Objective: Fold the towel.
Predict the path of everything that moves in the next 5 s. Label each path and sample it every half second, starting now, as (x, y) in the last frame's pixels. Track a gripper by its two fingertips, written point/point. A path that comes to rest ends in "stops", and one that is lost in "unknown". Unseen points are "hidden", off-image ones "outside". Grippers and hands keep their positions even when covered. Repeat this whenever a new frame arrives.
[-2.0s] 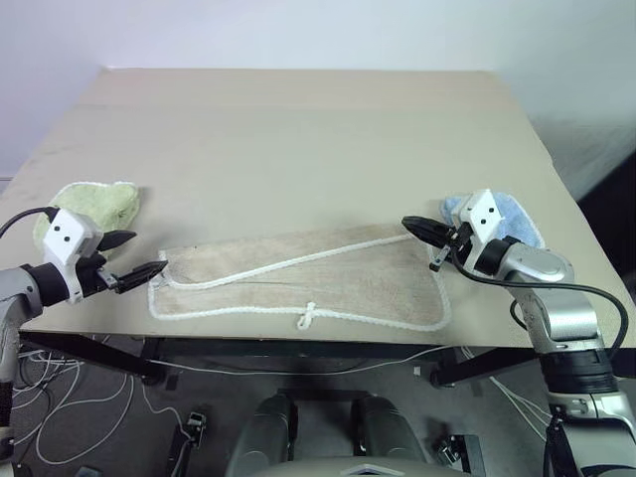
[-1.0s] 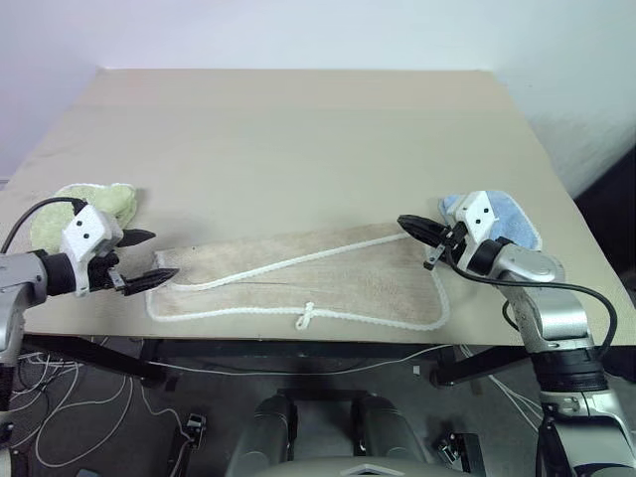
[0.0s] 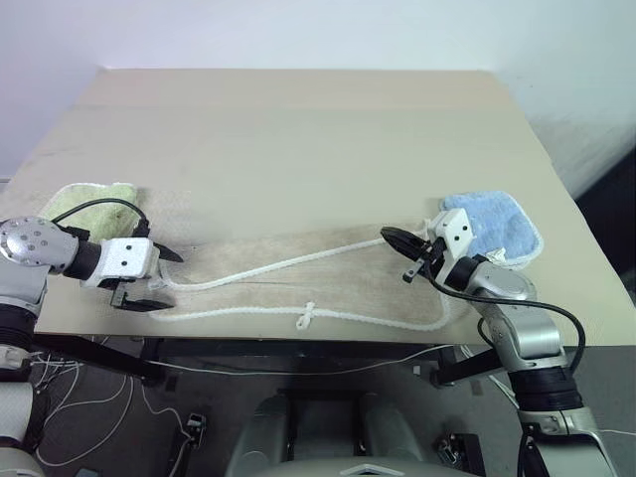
beige towel with white trim: (310, 276) (310, 276) (310, 276) (310, 276) (309, 275) (309, 275) (309, 274) (309, 248) (306, 134) (301, 207) (300, 236)
left gripper: (184, 261)/(175, 306) (180, 276)/(177, 296) (177, 285)/(177, 290) (180, 274)/(180, 280) (184, 256)/(184, 261) (189, 250)/(189, 256) (193, 250)/(193, 255) (186, 209)/(186, 214) (136, 80)/(138, 86) (140, 208)/(141, 213) (147, 244)/(148, 250)
right gripper: (382, 229)/(381, 233) (382, 230)/(381, 234) (381, 228)/(380, 232) (390, 221)/(388, 224) (407, 218)/(405, 232) (412, 214)/(408, 237) (414, 222)/(415, 229) (433, 189)/(434, 195) (475, 89)/(475, 97) (459, 222)/(459, 228) (444, 252)/(443, 258)

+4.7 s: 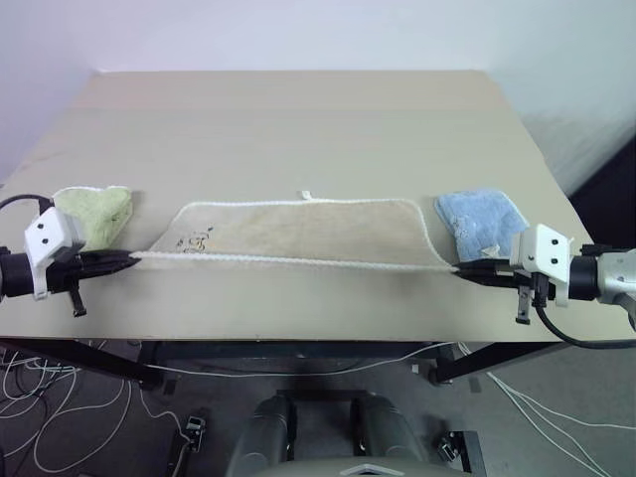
beige towel with white trim: (301, 234) (299, 237) (297, 241) (296, 241) (296, 241) (296, 241) (296, 241) (297, 240) (299, 240) (293, 240) (289, 240)
left gripper: (139, 253)/(140, 259) (152, 238)/(154, 244) (165, 224)/(167, 228) (168, 211)/(178, 224) (164, 187)/(189, 216) (197, 190)/(221, 229) (224, 206)/(242, 246) (226, 213)/(244, 254) stops
right gripper: (453, 265)/(452, 272) (438, 242)/(438, 248) (423, 219)/(423, 224) (426, 223)/(419, 229) (437, 241)/(418, 248) (421, 263)/(412, 253) (418, 264)/(407, 241) (412, 253)/(406, 238) (400, 232)/(396, 224) (352, 246)/(348, 242) (343, 242)/(335, 243)

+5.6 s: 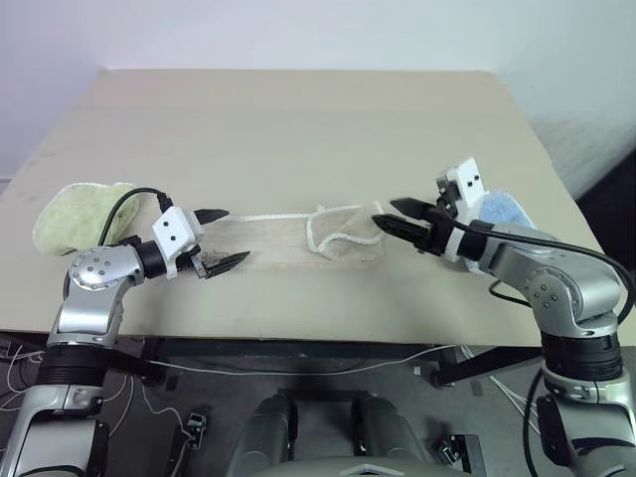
beige towel with white trim: (288, 240) (288, 239) (287, 238) (286, 238) (286, 238) (290, 238) (290, 237) (265, 232) (280, 228) (300, 232) (303, 235)
left gripper: (230, 213)/(250, 251) (230, 212)/(250, 251) (228, 216)/(250, 255) (216, 229)/(233, 257) (202, 244)/(212, 258) (197, 244)/(200, 252) (191, 233)/(194, 239) (158, 211)/(162, 215) (244, 211)/(246, 215) (330, 233)/(331, 236) (325, 223)/(338, 235)
right gripper: (390, 202)/(372, 217) (378, 214)/(371, 222) (331, 224)/(327, 229) (327, 211)/(323, 216) (335, 192)/(331, 198) (343, 181)/(339, 187) (352, 181)/(348, 187) (356, 184)/(352, 189) (368, 179)/(365, 184) (380, 176)/(376, 181) (382, 179)/(379, 183)

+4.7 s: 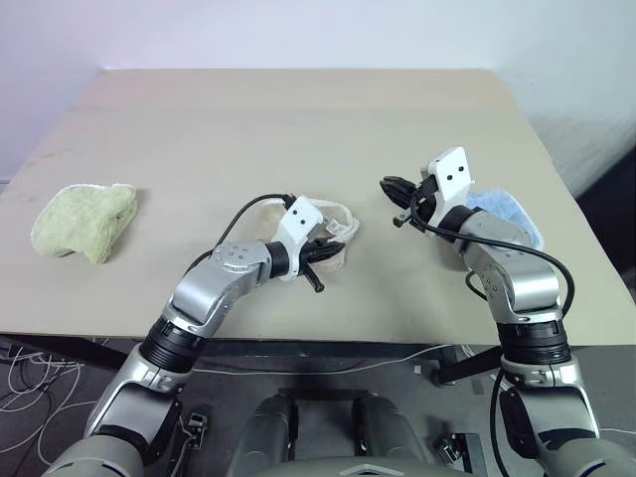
beige towel with white trim: (302, 235) (303, 235) (304, 235) (304, 236) (305, 236) (302, 236) (291, 235) (296, 234) (417, 157) (479, 171) (493, 206)
left gripper: (344, 243)/(345, 246) (313, 209)/(333, 227) (296, 215)/(302, 222) (291, 234)/(291, 236) (237, 207)/(237, 210) (238, 225)/(240, 228) (243, 227)/(244, 230) (248, 232)/(249, 235) (262, 230)/(263, 233) (278, 229)/(279, 232) (291, 231)/(292, 234)
right gripper: (384, 177)/(380, 182) (381, 180)/(378, 184) (329, 221)/(327, 224) (320, 238)/(318, 241) (356, 227)/(352, 220) (338, 246)/(331, 234) (300, 240)/(293, 231) (314, 235)/(310, 231) (429, 152)/(426, 146) (489, 171)/(489, 164) (510, 209)/(511, 202)

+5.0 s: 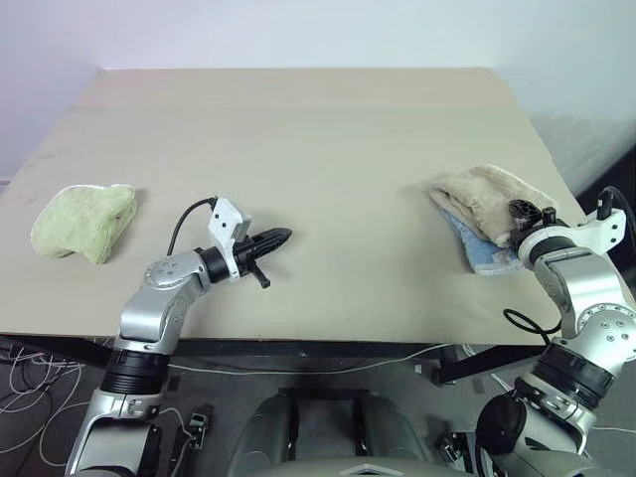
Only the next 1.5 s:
left gripper: (291, 231)/(292, 234) (287, 232)/(288, 235) (251, 224)/(252, 227) (230, 232)/(232, 235)
right gripper: (510, 209)/(511, 202) (526, 209)/(524, 185) (442, 179)/(402, 187) (392, 194)/(359, 209)

